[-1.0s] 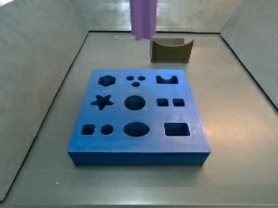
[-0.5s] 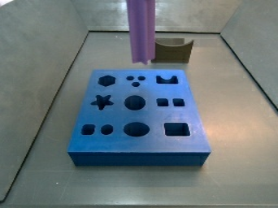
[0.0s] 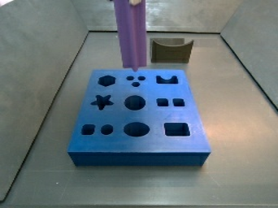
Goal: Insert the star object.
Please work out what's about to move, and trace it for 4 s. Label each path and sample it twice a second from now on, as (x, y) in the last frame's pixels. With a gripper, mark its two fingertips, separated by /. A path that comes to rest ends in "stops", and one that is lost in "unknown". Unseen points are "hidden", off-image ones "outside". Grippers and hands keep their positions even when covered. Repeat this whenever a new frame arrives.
purple star peg: (132, 22) (129, 33) (111, 56) (95, 65) (96, 68) (96, 68) (96, 71) (96, 82) (96, 92)
gripper: outside (130, 17)/(111, 12) (113, 45)/(98, 37) (93, 56)/(79, 47) (94, 60)/(80, 51) (95, 60)/(80, 51) (96, 60)/(81, 51) (97, 78)/(82, 69) (99, 87)/(84, 78)

